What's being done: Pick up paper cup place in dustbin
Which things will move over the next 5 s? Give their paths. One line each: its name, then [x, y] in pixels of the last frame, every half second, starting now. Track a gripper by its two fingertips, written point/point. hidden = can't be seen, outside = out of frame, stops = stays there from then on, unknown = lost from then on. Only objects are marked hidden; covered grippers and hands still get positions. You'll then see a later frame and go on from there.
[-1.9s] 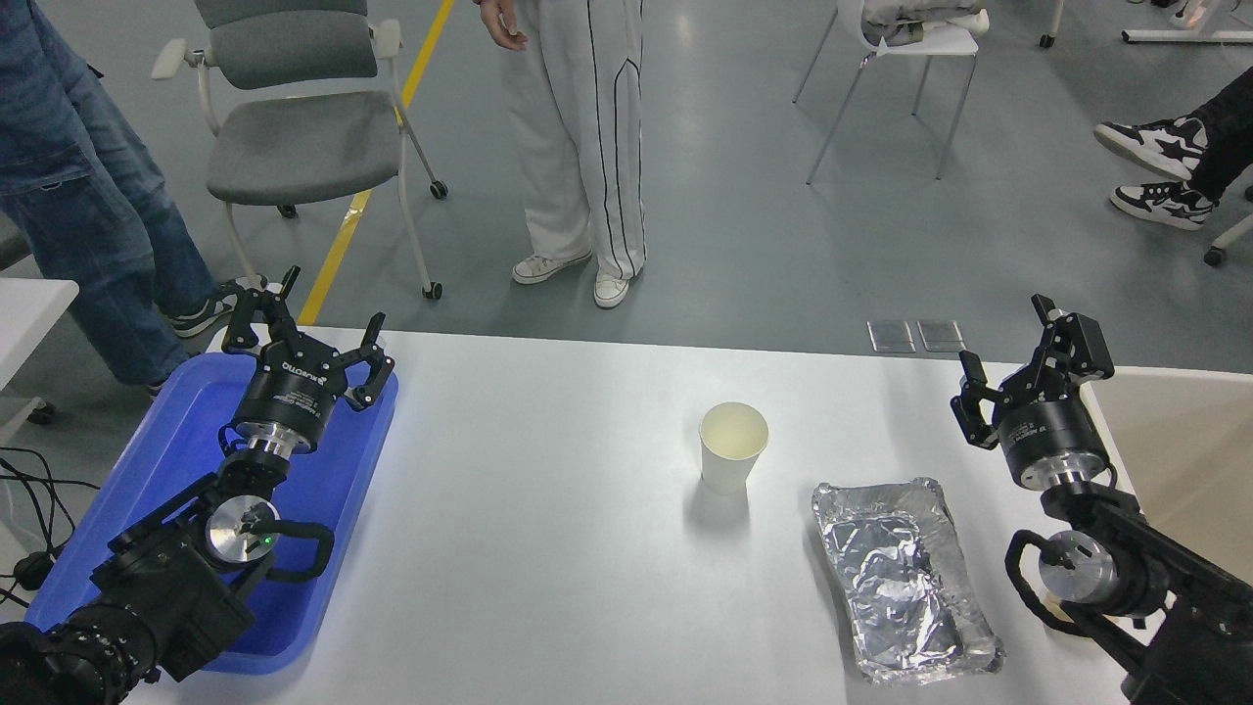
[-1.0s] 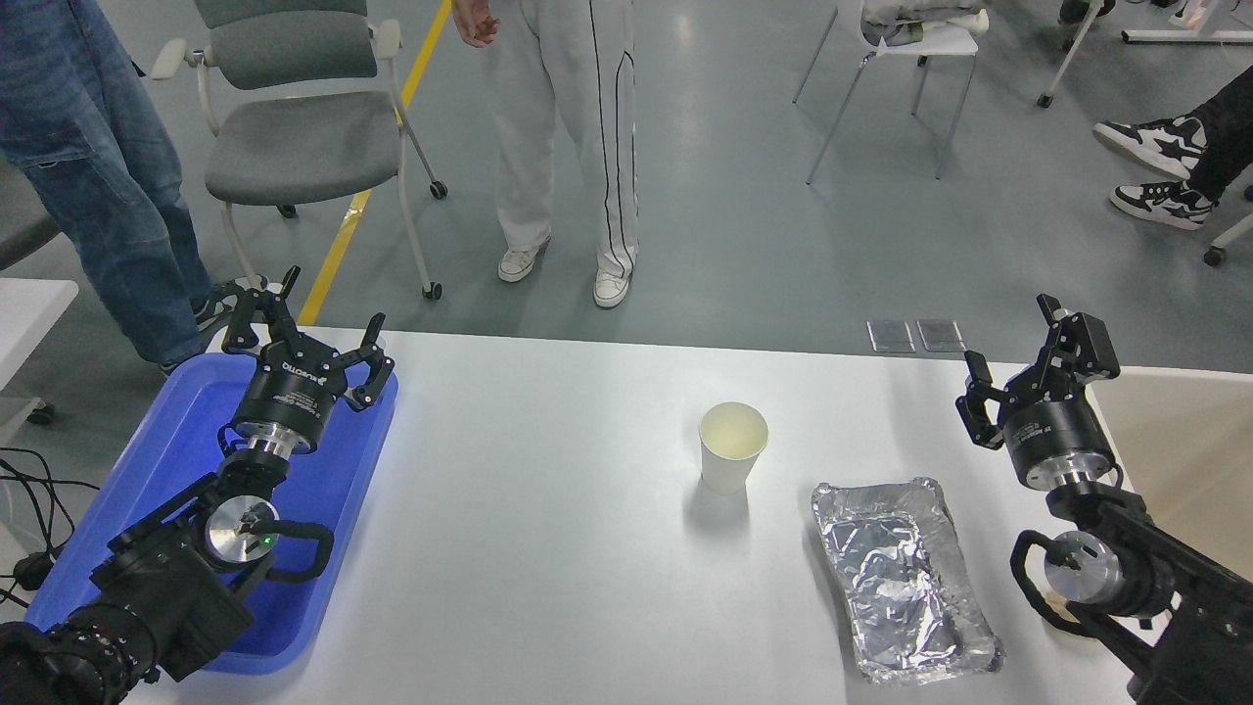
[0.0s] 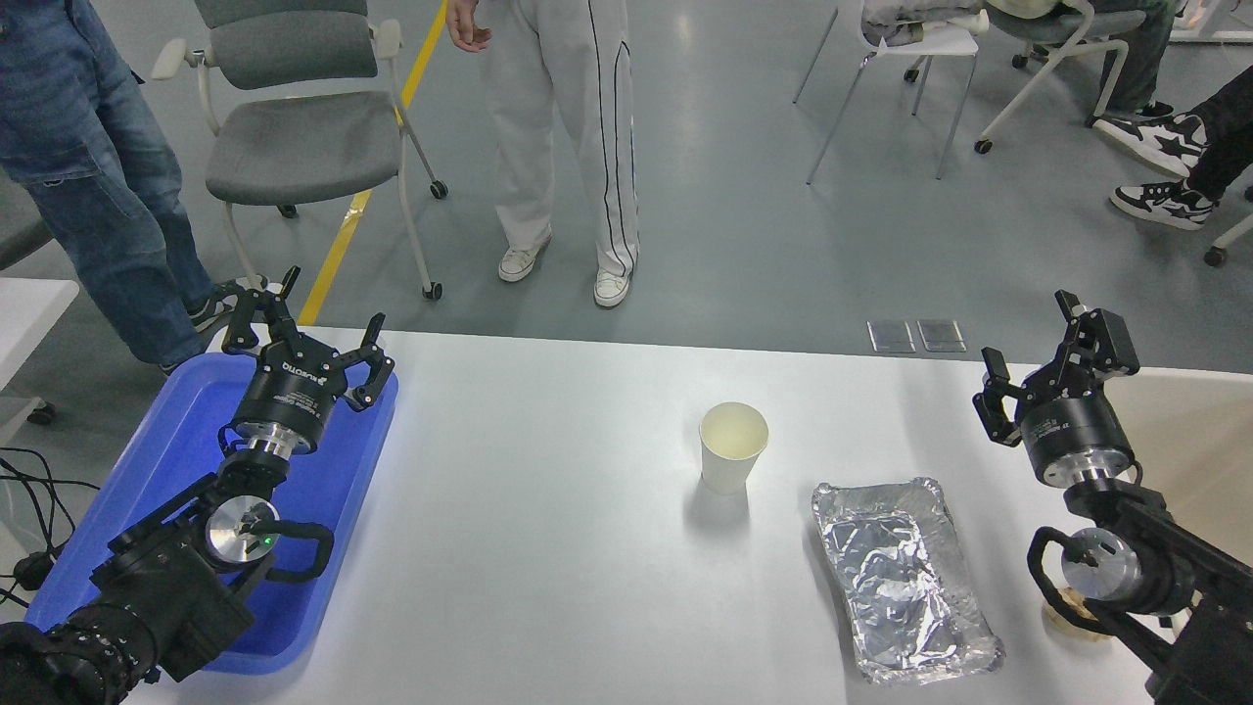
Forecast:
robot's right gripper: [1055, 295]/[988, 348] [1045, 303]/[987, 359] [1032, 324]/[1003, 389] [1027, 356]/[1034, 421] [1005, 405]/[1051, 461] [977, 449]/[1061, 473] [925, 402]/[1025, 391] [845, 375]/[942, 349] [818, 363]/[908, 339] [778, 366]/[857, 342] [757, 400]/[830, 381]

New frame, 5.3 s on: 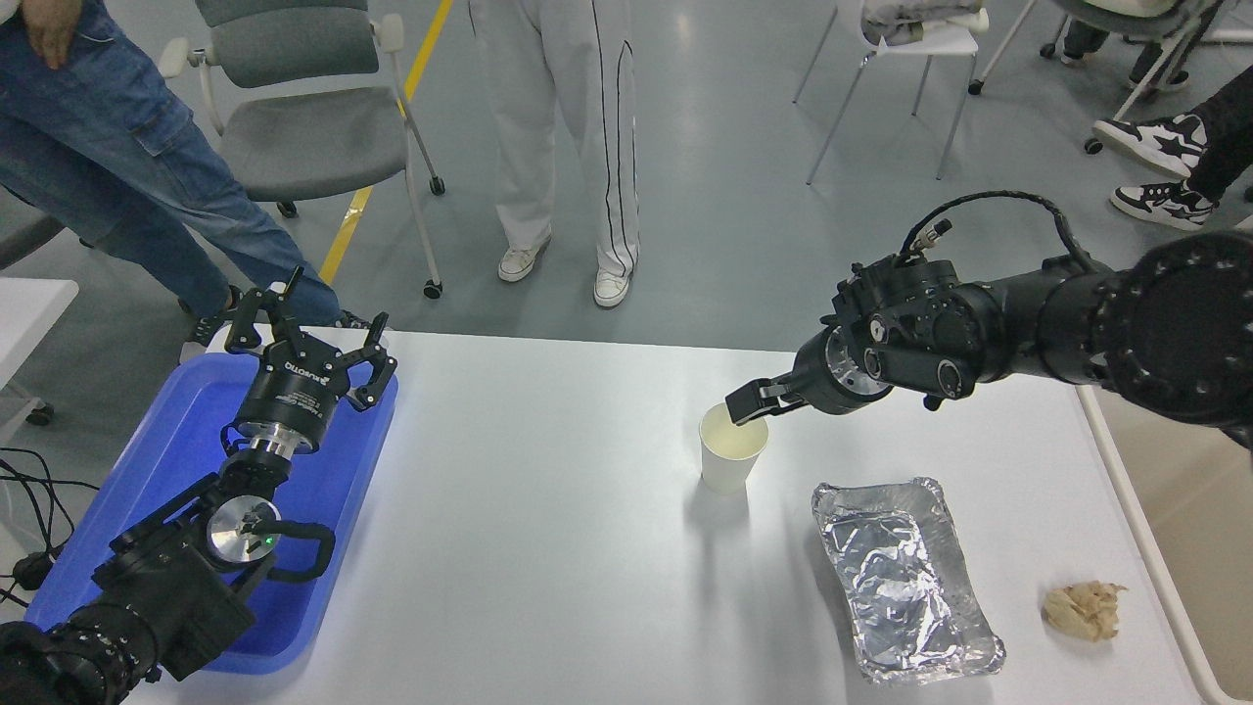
white paper cup: [732, 445] [732, 445] [732, 445] [730, 448] [726, 452] [733, 451] [784, 437] [847, 386] [883, 308] [916, 276] [1031, 287]
robot's right gripper: [745, 416]/[815, 399] [737, 417]/[804, 409] [740, 429]/[803, 425] [757, 445]/[763, 445] [754, 465]/[754, 465] [751, 456]/[751, 456] [830, 446]/[830, 446] [880, 381]/[880, 381] [925, 293]/[925, 293] [954, 271]/[954, 271] [1073, 285]/[1073, 285]

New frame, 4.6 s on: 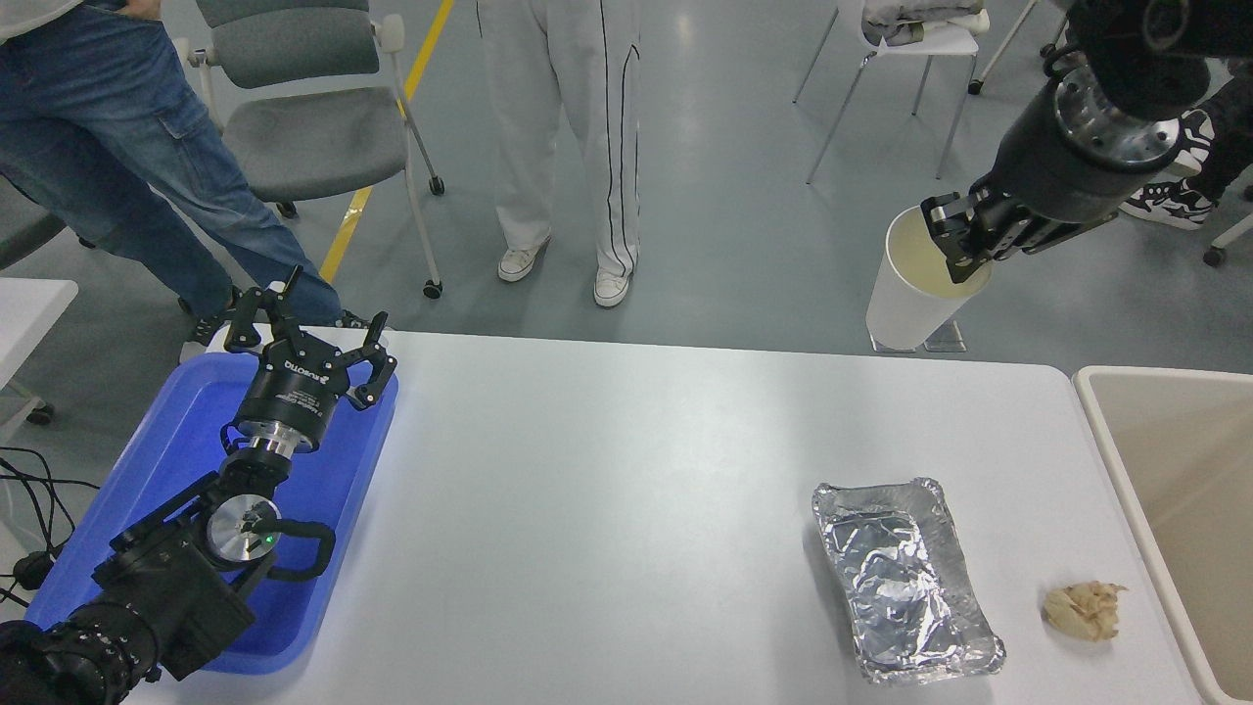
white paper cup: [924, 276] [1063, 290] [1217, 380] hidden hidden hidden [1249, 507] hidden [1235, 542] hidden hidden
robot's right gripper: [969, 271]/[969, 271] [1114, 292]/[1114, 292] outside outside outside outside outside outside outside outside outside

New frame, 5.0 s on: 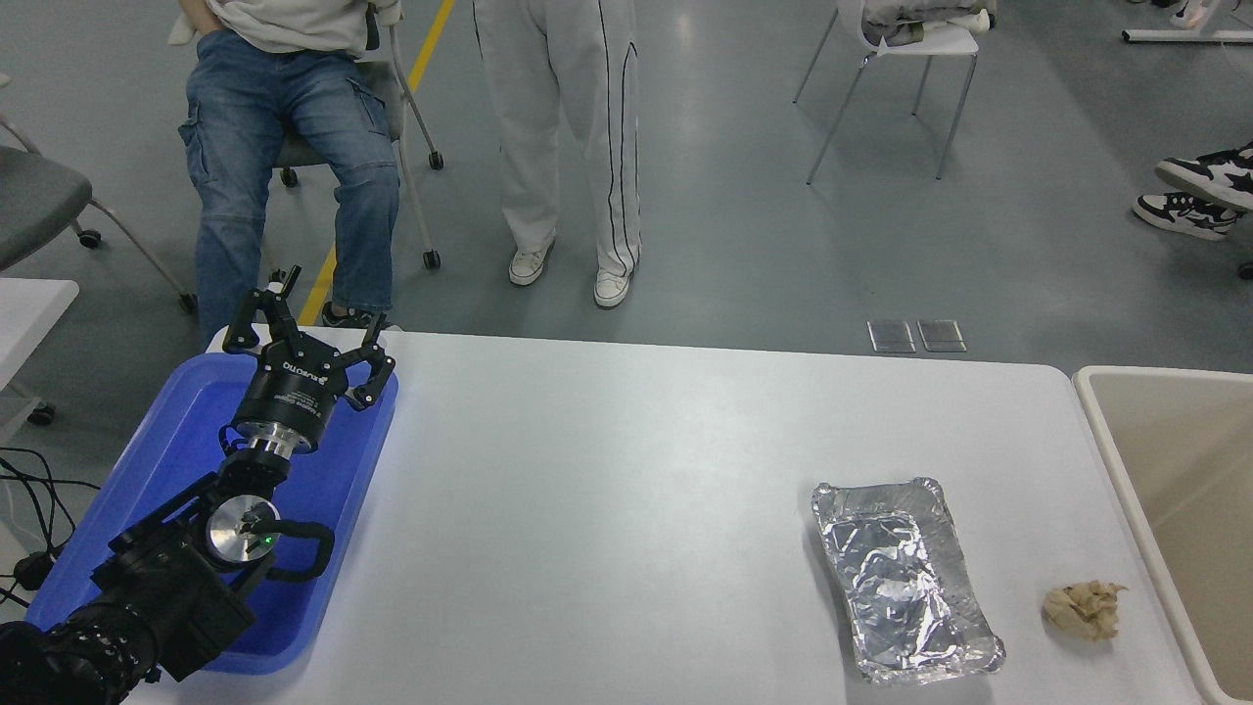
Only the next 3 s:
robot's right gripper: outside outside outside outside [1163, 441]/outside [1093, 406]/[1216, 413] [1015, 386]/[1132, 373]

